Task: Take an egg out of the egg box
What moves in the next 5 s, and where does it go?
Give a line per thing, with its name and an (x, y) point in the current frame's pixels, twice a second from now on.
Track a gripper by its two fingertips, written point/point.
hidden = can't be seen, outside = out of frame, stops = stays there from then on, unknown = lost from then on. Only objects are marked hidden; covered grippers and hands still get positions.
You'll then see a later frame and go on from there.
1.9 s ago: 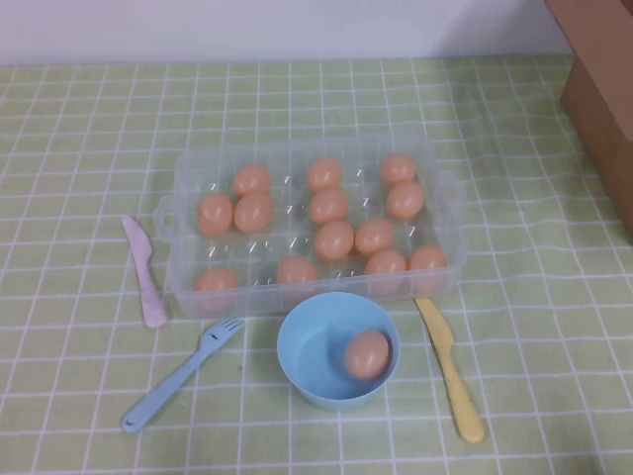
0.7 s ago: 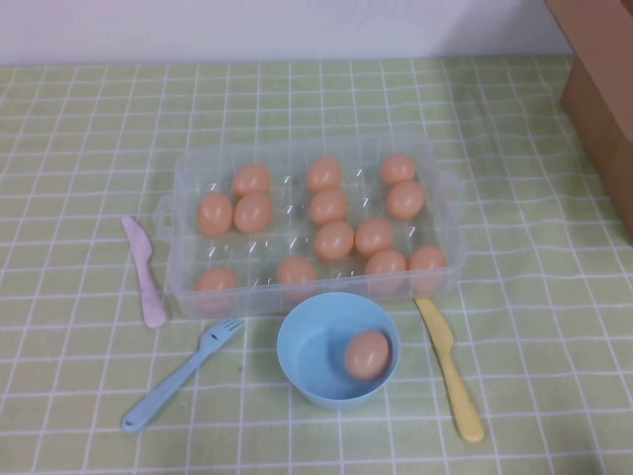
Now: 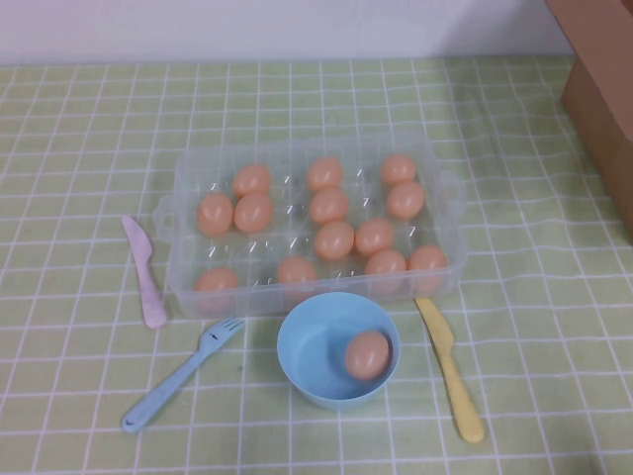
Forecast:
robot's left gripper: outside outside outside (166, 275)/(166, 275) (218, 206)/(220, 207) (231, 191)/(266, 206) (235, 189)/(270, 204) (251, 177)/(284, 193) (243, 204)/(275, 220) (242, 206)/(272, 222) (246, 204)/(270, 217)

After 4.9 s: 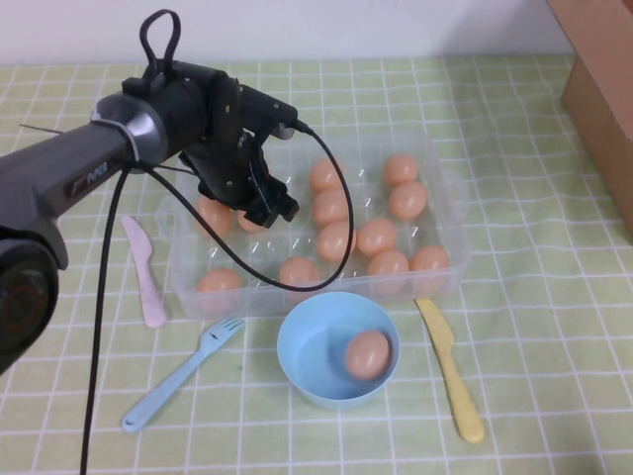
brown egg: (255, 213) hidden hidden hidden hidden (325, 360) (320, 365) (315, 369) stops
robot's left gripper: (246, 206)/(269, 219) (256, 176)/(282, 193) (292, 316)/(317, 341) (300, 320)/(330, 347) (292, 301)/(308, 315) (215, 290)/(216, 290) (203, 311)/(204, 312) (123, 364)/(123, 364) outside outside outside

